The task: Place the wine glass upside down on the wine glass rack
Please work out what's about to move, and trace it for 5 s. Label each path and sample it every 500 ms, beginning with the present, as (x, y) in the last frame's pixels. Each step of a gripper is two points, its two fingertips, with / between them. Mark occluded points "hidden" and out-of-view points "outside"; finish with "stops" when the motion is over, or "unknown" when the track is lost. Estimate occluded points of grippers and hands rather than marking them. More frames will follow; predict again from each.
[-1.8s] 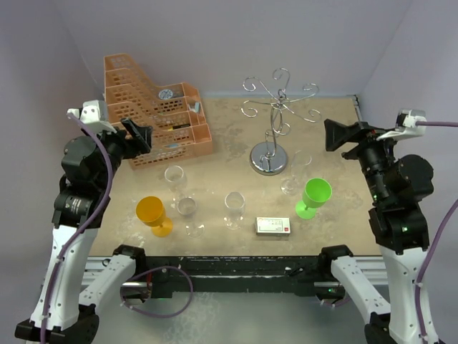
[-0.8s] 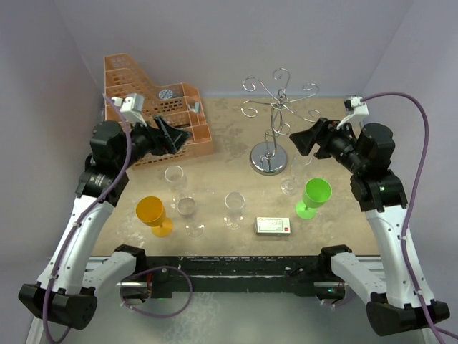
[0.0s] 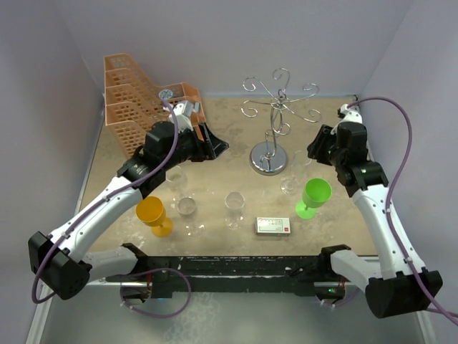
clear champagne flute: (297, 171) (294, 171) (287, 168) (276, 161) (254, 147) (233, 128) (207, 105) (203, 102) (202, 100) (201, 101) (201, 104)
robot's left gripper: (213, 146)/(227, 145) (213, 144)/(227, 143) (208, 143)/(223, 142) (200, 144)/(214, 141) (183, 139)/(198, 135) (166, 122)/(174, 112) (183, 115)/(188, 102) (179, 102)/(180, 90) (179, 95)/(178, 85) (187, 95)/(186, 86) (185, 88)/(185, 87)
robot's right gripper: (309, 147)/(320, 150) (305, 159)/(311, 160) (302, 161)/(304, 162) (293, 154)/(294, 154) (281, 141)/(282, 140) (259, 120)/(260, 119) (231, 98)/(232, 97) (228, 97)/(229, 96) (231, 94)/(232, 94) (230, 95)/(231, 94) (229, 100)/(229, 99)

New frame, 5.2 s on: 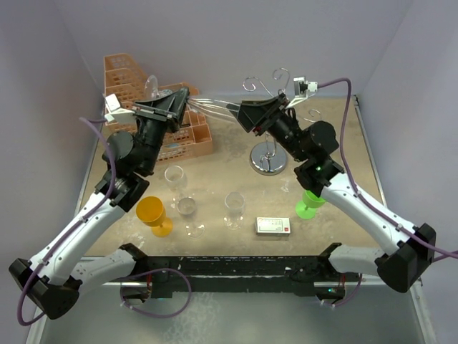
clear champagne flute: (201, 105) (192, 115) (198, 125) (205, 131) (214, 136) (216, 137) (219, 136) (214, 113) (229, 108) (241, 109) (251, 111)
robot's left gripper: (186, 89)/(186, 88) (182, 98)/(184, 97) (199, 115)/(201, 116) (218, 128)/(219, 130) (222, 132)/(224, 134) (224, 129)/(225, 132) (226, 132)/(227, 134) (222, 110)/(224, 111) (235, 99)/(236, 101) (249, 106)/(250, 107) (257, 107)/(258, 108)
robot's right gripper: (229, 104)/(233, 102) (253, 126)/(268, 121) (234, 115)/(246, 108) (223, 116)/(230, 113) (222, 113)/(223, 114) (230, 112)/(230, 112) (245, 102)/(250, 110) (284, 114)/(296, 118) (281, 119)/(295, 123) (277, 120)/(291, 124) (274, 121)/(287, 125)

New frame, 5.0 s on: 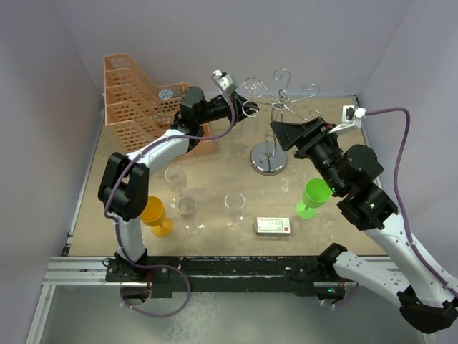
robot's left gripper: (258, 106)/(259, 108) (260, 102)/(261, 104) (259, 96)/(260, 98) (256, 91)/(257, 92) (253, 98)/(254, 99) (250, 100)/(254, 104) (235, 104)/(246, 113) (203, 105)/(219, 110) (183, 128)/(199, 132) (179, 132)/(196, 135) (170, 131)/(190, 132)
robot's right gripper: (273, 122)/(286, 125) (272, 123)/(285, 126) (273, 123)/(285, 127) (274, 123)/(286, 127) (276, 124)/(288, 128) (275, 126)/(287, 130) (268, 133)/(279, 135) (245, 158)/(260, 153) (240, 192)/(251, 187) (240, 197)/(248, 193) (242, 195)/(245, 193)

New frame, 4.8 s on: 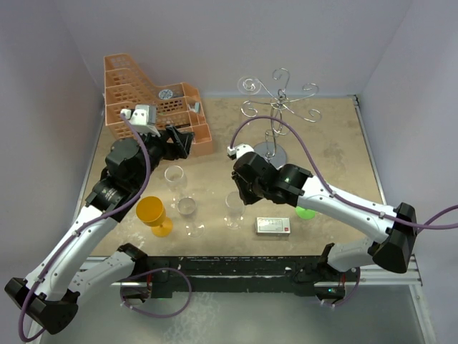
clear wine glass: (234, 209) (235, 195) (237, 167) (221, 126) (201, 118) (191, 118) (187, 118) (187, 121) (196, 131) (213, 147) (227, 153)
robot's left gripper: (173, 131)/(192, 133) (169, 132)/(189, 132) (177, 135)/(193, 132) (175, 136)/(181, 125) (185, 119)/(185, 109) (179, 109)/(178, 106) (176, 103)/(175, 103) (176, 104)/(177, 104) (185, 118)/(186, 118) (219, 139)/(220, 140) (234, 148)/(235, 150)
robot's right gripper: (242, 195)/(245, 193) (245, 192)/(246, 191) (251, 160)/(252, 160) (246, 125)/(247, 125) (228, 120)/(229, 120) (217, 121)/(218, 121) (214, 122)/(214, 122) (223, 135)/(236, 133) (241, 143)/(256, 136) (243, 146)/(258, 139) (236, 133)/(254, 131)

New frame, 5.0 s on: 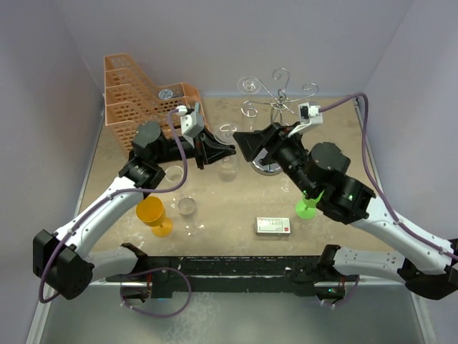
clear wine glass: (228, 153) (231, 153) (240, 148) (251, 140) (255, 135) (256, 132) (255, 130) (254, 129) (254, 128) (251, 126) (249, 125)
robot's left gripper: (235, 149)/(235, 150) (239, 151)/(239, 153) (247, 144)/(247, 146) (259, 132)/(260, 133) (260, 130)/(260, 131) (260, 125)/(261, 126) (259, 121)/(260, 122) (259, 119)/(260, 120) (258, 118)/(259, 119) (255, 115)/(256, 116) (254, 116)/(255, 116)
robot's right gripper: (236, 132)/(253, 131) (243, 135)/(261, 138) (253, 131)/(271, 134) (275, 124)/(291, 129) (271, 126)/(287, 130) (269, 128)/(286, 132) (269, 128)/(285, 133) (266, 133)/(283, 136) (265, 135)/(281, 139) (263, 137)/(279, 141) (260, 140)/(277, 143)

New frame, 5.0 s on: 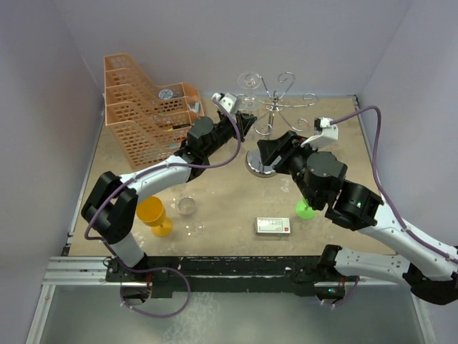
clear wine glass: (249, 125) (245, 127) (244, 126) (244, 123) (241, 118) (237, 116) (236, 114) (233, 112) (232, 114) stops
robot's left gripper: (254, 116)/(255, 117) (252, 120)/(253, 121) (250, 121)/(251, 122) (251, 116)/(251, 117) (247, 109)/(248, 110) (243, 105)/(244, 106) (242, 104)/(243, 105) (238, 102)/(239, 102) (239, 104)/(240, 105) (237, 103)/(238, 104) (233, 103)/(234, 103)
robot's right gripper: (260, 140)/(276, 143) (258, 145)/(274, 149) (257, 146)/(273, 149) (257, 146)/(273, 149) (256, 145)/(273, 148) (257, 144)/(273, 148) (253, 145)/(269, 148) stops

